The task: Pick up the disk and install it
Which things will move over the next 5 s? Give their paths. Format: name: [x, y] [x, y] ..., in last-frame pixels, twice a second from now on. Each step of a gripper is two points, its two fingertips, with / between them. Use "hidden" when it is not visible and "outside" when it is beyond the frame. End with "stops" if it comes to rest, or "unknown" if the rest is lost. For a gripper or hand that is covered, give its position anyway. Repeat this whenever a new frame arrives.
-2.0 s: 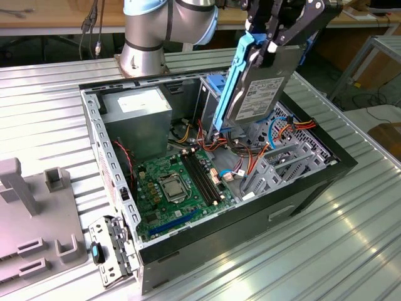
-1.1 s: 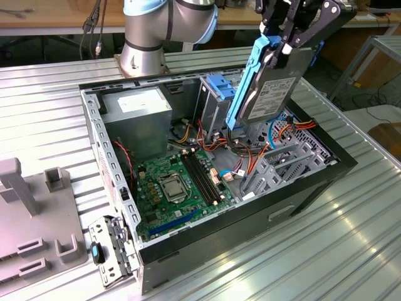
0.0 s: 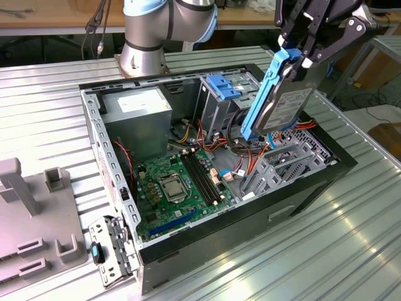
hard disk in blue caddy: [289, 93] [294, 97] [299, 100] [304, 103] [307, 106] [309, 109] [310, 111] [310, 114] [309, 116] [309, 119] [308, 122]
gripper: [285, 65]/[298, 77] [291, 68]/[303, 80] [301, 71]/[314, 82] [305, 73]/[317, 85] [306, 77]/[319, 89] [308, 80]/[320, 92] [310, 83]/[323, 95] [309, 86]/[322, 97] [309, 89]/[321, 101] [310, 93]/[322, 105] [309, 96]/[321, 108]

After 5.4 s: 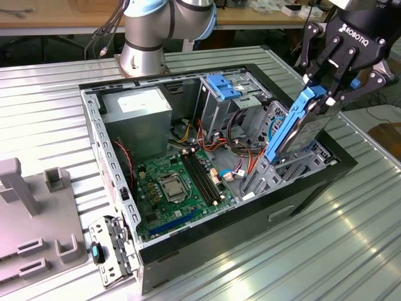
hard disk in blue caddy: [307, 124] [306, 126] [305, 128] [305, 129] [305, 130] [304, 130] [303, 131] [303, 132] [303, 132] [305, 130] [306, 128]
gripper: [308, 98]/[320, 109] [307, 99]/[319, 111] [306, 102]/[318, 113] [305, 104]/[317, 115] [305, 104]/[316, 115] [305, 105]/[316, 116] [304, 107]/[315, 118] [303, 108]/[315, 119] [303, 108]/[315, 119] [304, 107]/[315, 118] [307, 103]/[318, 114]

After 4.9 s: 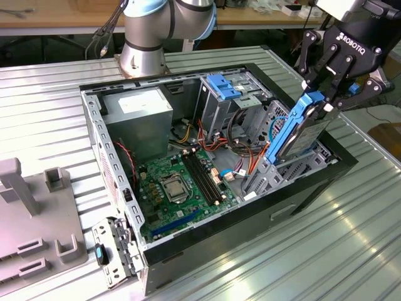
hard disk in blue caddy: [306, 128] [306, 127] [306, 128] [306, 129] [305, 129] [305, 130] [304, 132] [303, 133] [301, 135] [300, 136] [299, 139]
gripper: [307, 103]/[318, 114] [307, 103]/[319, 114] [307, 103]/[319, 114] [307, 103]/[318, 115] [306, 104]/[317, 116] [305, 106]/[316, 117] [304, 107]/[315, 119] [303, 109]/[314, 121] [301, 112]/[312, 123] [299, 114]/[309, 126] [297, 117]/[307, 129]

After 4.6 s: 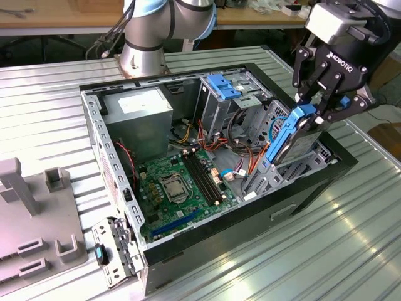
hard disk in blue caddy: [300, 137] [299, 139] [297, 141] [296, 144] [294, 146] [293, 148] [288, 155] [278, 167] stops
gripper: [299, 115]/[309, 126] [297, 118]/[307, 129] [294, 121]/[304, 132] [292, 124]/[302, 136] [290, 127]/[300, 138] [289, 129]/[298, 140] [289, 129]/[299, 141] [287, 126]/[301, 143] [287, 126]/[301, 142] [293, 133]/[295, 136] [303, 134]/[304, 134]

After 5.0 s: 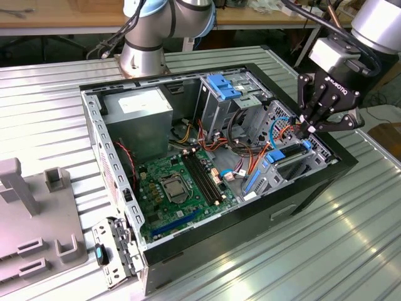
gripper: [303, 134]/[304, 134] [308, 134]/[308, 134] [308, 134]/[308, 134] [308, 134]/[308, 134] [308, 134]/[308, 134] [308, 134]/[308, 134] [308, 134]/[308, 134] [308, 134]/[309, 134] [309, 133]/[309, 133] [312, 131]/[312, 131] [315, 129]/[316, 130]

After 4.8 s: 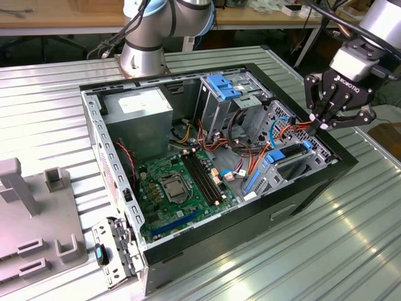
gripper: [314, 130]/[314, 130] [317, 128]/[318, 128] [319, 125]/[319, 125] [318, 124]/[319, 124] [318, 122]/[318, 123] [317, 119]/[318, 119] stops

